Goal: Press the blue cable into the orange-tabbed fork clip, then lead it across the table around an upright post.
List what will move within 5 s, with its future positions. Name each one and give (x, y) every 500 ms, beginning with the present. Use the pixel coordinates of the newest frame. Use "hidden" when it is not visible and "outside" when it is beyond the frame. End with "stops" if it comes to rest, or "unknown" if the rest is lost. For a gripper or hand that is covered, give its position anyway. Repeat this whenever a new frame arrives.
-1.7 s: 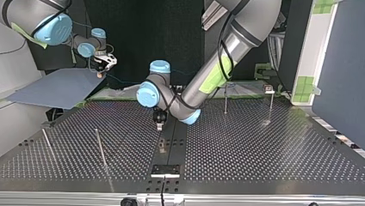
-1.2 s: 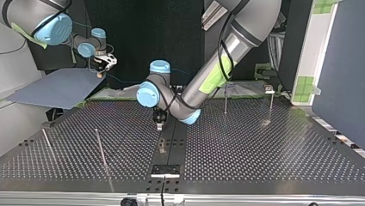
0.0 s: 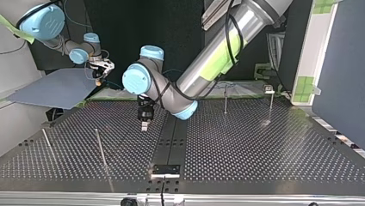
blue cable: (179, 72) (178, 74) (177, 75) (176, 77) (176, 77) (176, 78) (175, 78) (175, 79) (175, 79) stops
robot's left gripper: (145, 125) (139, 129) (133, 122) (123, 121) (115, 124) (122, 126) (131, 129) (130, 129) (123, 131) (122, 129) (121, 127)
robot's right gripper: (100, 82) (101, 82) (102, 80) (103, 80) (103, 80) (103, 80) (103, 80) (104, 81) (103, 82) (102, 86) (96, 91)

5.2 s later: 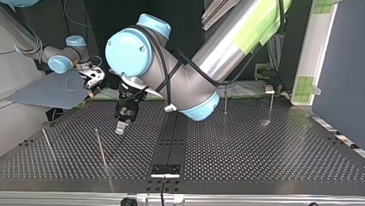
blue cable: (172, 81) (170, 82) (167, 84) (164, 87) (159, 89) (155, 92) stops
robot's left gripper: (122, 127) (123, 125) (124, 124) (125, 124) (125, 123) (126, 119) (123, 111) (103, 94) (99, 91) (96, 93) (85, 110)
robot's right gripper: (94, 93) (91, 92) (81, 98) (69, 108) (55, 113) (37, 116) (14, 117) (22, 115) (29, 115) (34, 116) (38, 116)

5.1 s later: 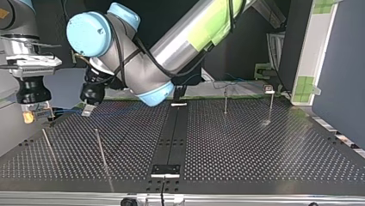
blue cable: (153, 94) (153, 98) (154, 99) (154, 100) (154, 99) (154, 100) (154, 103) (154, 109) (154, 116) (154, 119) (154, 122)
robot's left gripper: (87, 109) (92, 119) (95, 122) (100, 124) (98, 122) (100, 123) (105, 128) (101, 141) (108, 150) (113, 156) (119, 153)
robot's right gripper: (38, 116) (39, 116) (39, 116) (39, 116) (40, 116) (40, 116) (38, 118) (34, 127) (35, 139) (34, 152) (37, 157)

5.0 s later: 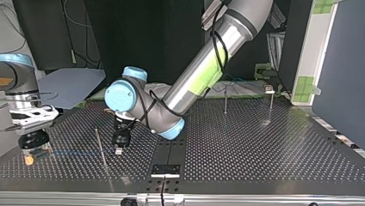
robot's left gripper: (119, 153) (124, 149) (128, 149) (135, 146) (135, 144) stops
robot's right gripper: (37, 157) (50, 148) (70, 129) (78, 120) (86, 111) (93, 102) (95, 96) (92, 93) (91, 90) (91, 88) (94, 86)

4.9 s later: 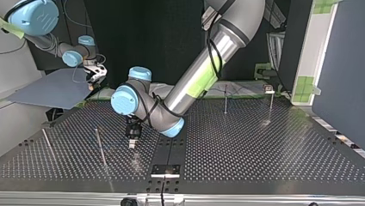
robot's left gripper: (133, 143) (136, 136) (135, 131) (135, 129) (143, 139) (137, 140) (114, 131) (108, 133) (105, 124) (105, 120) (112, 120)

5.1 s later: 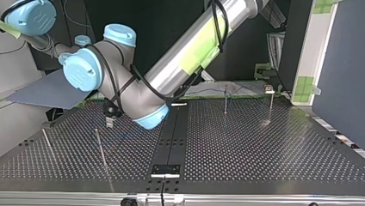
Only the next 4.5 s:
robot's left gripper: (113, 121) (114, 120) (113, 119) (94, 114) (107, 132) (131, 162) (166, 190) outside (306, 189) (308, 156)

